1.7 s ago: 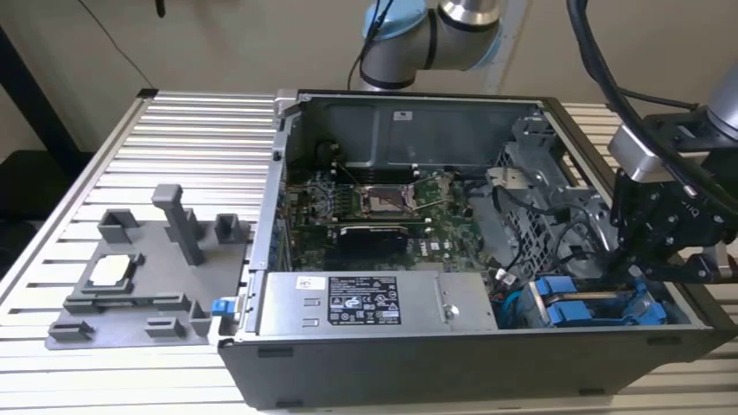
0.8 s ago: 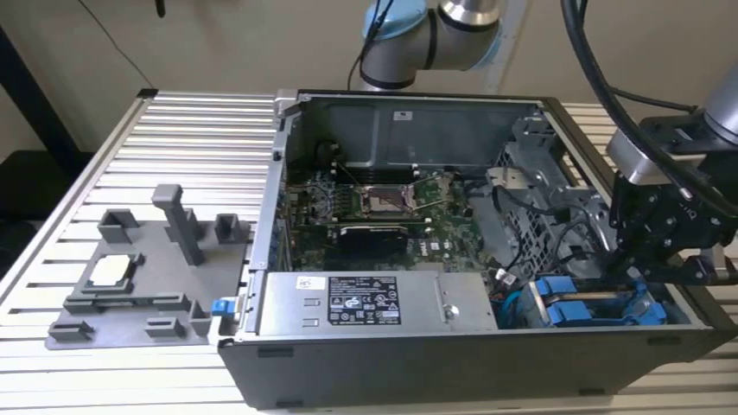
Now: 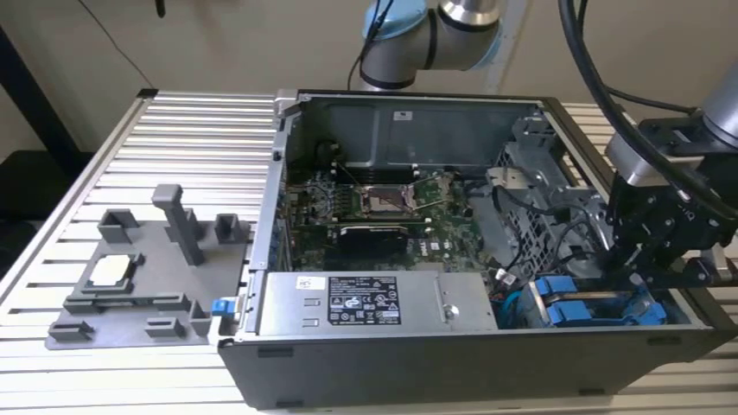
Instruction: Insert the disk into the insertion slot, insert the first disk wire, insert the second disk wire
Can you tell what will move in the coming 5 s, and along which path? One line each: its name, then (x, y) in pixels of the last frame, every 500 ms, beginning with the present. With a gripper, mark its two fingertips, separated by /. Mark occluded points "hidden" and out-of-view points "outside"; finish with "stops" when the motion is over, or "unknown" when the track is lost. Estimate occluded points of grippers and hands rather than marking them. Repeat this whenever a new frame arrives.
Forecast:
gripper: (609, 270)/(617, 283) (608, 267)/(620, 286) (612, 262)/(623, 282) (617, 256)/(629, 276) (623, 249)/(636, 269) (630, 241)/(644, 261) (638, 233)/(652, 253) (645, 225)/(659, 245) (642, 221)/(656, 240) (635, 213)/(650, 231) (630, 205)/(644, 223)

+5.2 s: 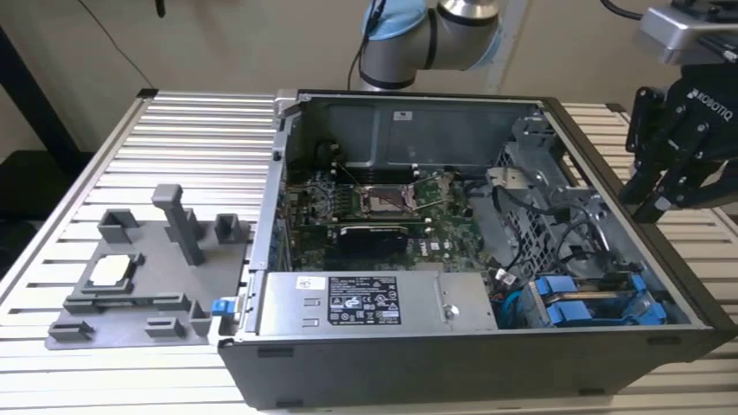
gripper: (628, 202)/(642, 220) (624, 198)/(638, 215) (620, 198)/(633, 215) (610, 198)/(623, 215) (601, 198)/(613, 215) (591, 198)/(603, 215) (579, 198)/(590, 215) (569, 197)/(580, 215) (567, 196)/(578, 213) (561, 200)/(573, 216) (557, 196)/(568, 211)

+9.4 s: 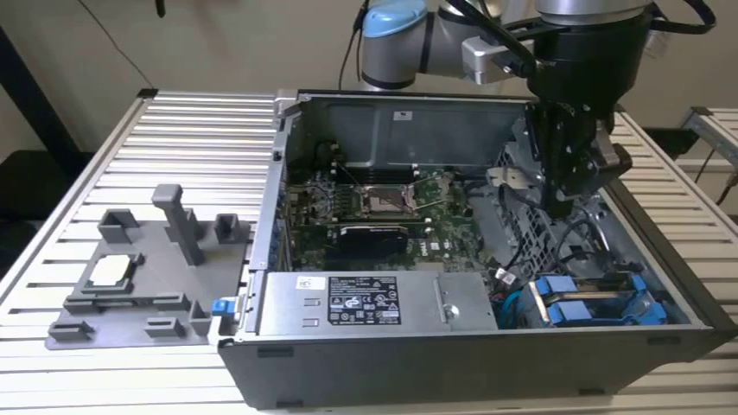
black disk cable with connector: (522, 205) (523, 205) (524, 206) (524, 206) (527, 208) (534, 211) (540, 213) (546, 216) (551, 219) (555, 222) (556, 223)
gripper: (552, 209)/(557, 216) (553, 210)/(556, 214) (553, 210)/(556, 214) (553, 210)/(557, 214) (559, 214)/(562, 217) (568, 220)/(572, 224) (578, 227)/(581, 231) (587, 234)/(591, 238) (596, 244)/(600, 249) (604, 258)/(608, 263) (606, 261)/(611, 266)

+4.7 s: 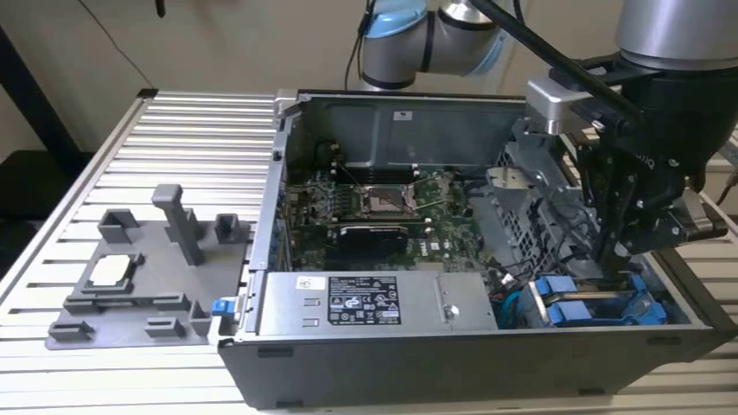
gripper: (606, 261)/(610, 266) (606, 261)/(611, 266) (602, 256)/(606, 261) (595, 246)/(598, 251) (591, 240)/(594, 245) (585, 241)/(588, 246) (586, 242)/(589, 247) (592, 242)/(595, 247) (600, 243)/(604, 248) stops

